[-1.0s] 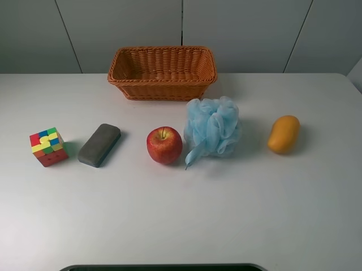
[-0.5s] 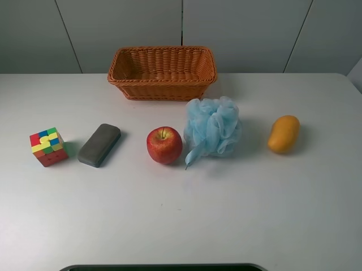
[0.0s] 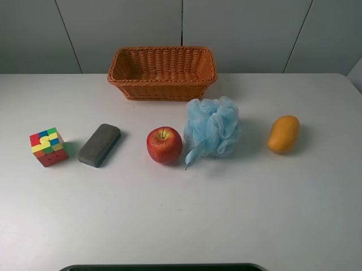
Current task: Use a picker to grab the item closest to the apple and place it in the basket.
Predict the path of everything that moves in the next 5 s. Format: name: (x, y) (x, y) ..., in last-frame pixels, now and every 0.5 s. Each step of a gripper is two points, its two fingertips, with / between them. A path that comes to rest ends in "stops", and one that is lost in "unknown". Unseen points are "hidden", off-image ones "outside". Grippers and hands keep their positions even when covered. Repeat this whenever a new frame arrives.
light blue mesh bath sponge: (212, 129) (212, 129) (212, 129) (212, 129) (212, 130) (210, 129) (212, 126) (219, 100) (205, 43) (181, 30) (173, 41)
black robot gripper: outside outside (234, 85)/(240, 93) (214, 108)/(220, 115) (201, 130)/(206, 135) (203, 134)/(208, 139) (206, 132)/(211, 137) (215, 105)/(220, 109) (203, 44)/(207, 49) (179, 30)/(183, 34) (170, 44)/(176, 47)

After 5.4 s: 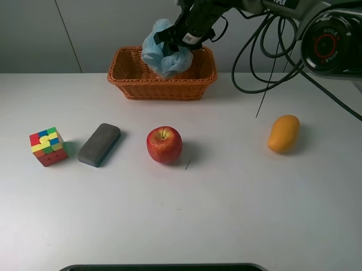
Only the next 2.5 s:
light blue mesh bath sponge: (167, 50) (166, 61) (166, 64) stops
black robot gripper: (163, 55)/(170, 56) (163, 54)/(190, 50) (181, 25)/(220, 18) outside outside outside

